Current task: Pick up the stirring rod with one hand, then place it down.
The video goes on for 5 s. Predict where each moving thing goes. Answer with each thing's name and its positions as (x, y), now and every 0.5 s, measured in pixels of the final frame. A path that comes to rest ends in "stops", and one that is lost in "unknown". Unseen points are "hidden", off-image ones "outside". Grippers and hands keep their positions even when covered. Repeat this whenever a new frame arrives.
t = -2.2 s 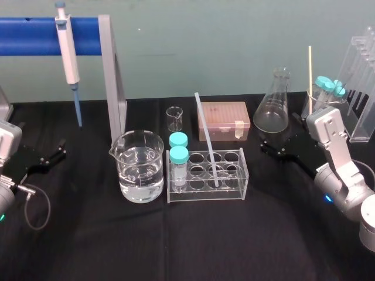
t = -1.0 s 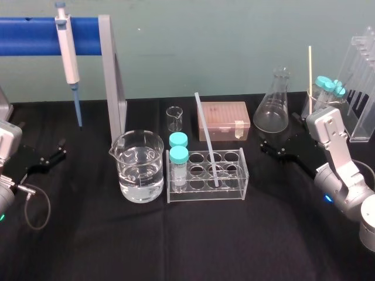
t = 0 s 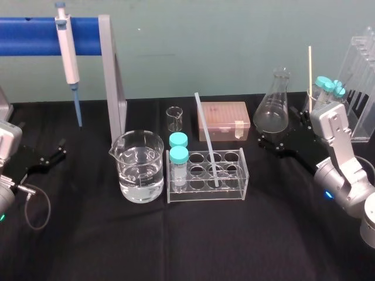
robot's right gripper: (278, 123) (256, 115) (236, 115) (227, 110) (220, 106) (212, 107) (206, 107) stops

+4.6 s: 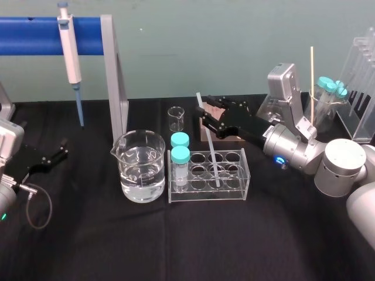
translucent white stirring rod: (210, 139) (213, 139) (213, 139) (215, 131) (214, 118) (212, 101) (217, 90) (223, 88) (228, 91) stops
robot's right gripper: (205, 107) (207, 108) (207, 108) (208, 102) (207, 90) (206, 71) (214, 59) (224, 58) (228, 63) (229, 67) (229, 67)

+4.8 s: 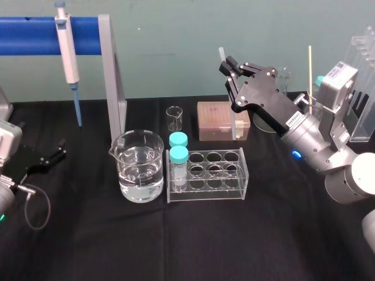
translucent white stirring rod: (230, 93) (230, 93) (230, 93) (230, 93) (230, 93) (230, 93) (230, 93) (228, 94) (223, 98) (219, 103) (215, 108)
robot's right gripper: (229, 67) (229, 67) (228, 67) (228, 67) (228, 67) (228, 67) (228, 67) (228, 67) (219, 72) (213, 77) (206, 83)

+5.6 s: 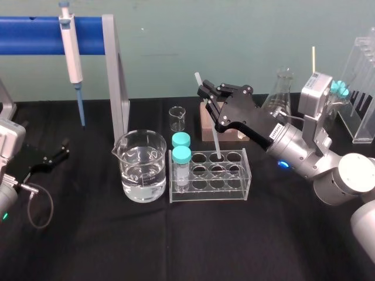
translucent white stirring rod: (211, 115) (211, 117) (208, 120) (204, 125) (202, 128) (202, 135) (202, 136) (201, 139) (200, 142) stops
robot's right gripper: (203, 89) (202, 92) (202, 97) (199, 100) (196, 104) (195, 110) (195, 113) (195, 113) (193, 111) (193, 111) (199, 101)

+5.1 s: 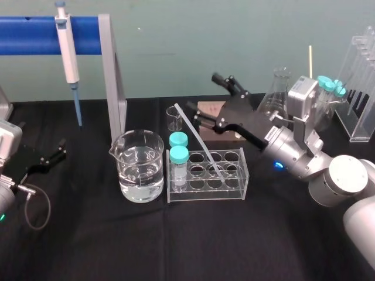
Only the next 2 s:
robot's right gripper: (204, 94) (251, 71) (266, 96) stops

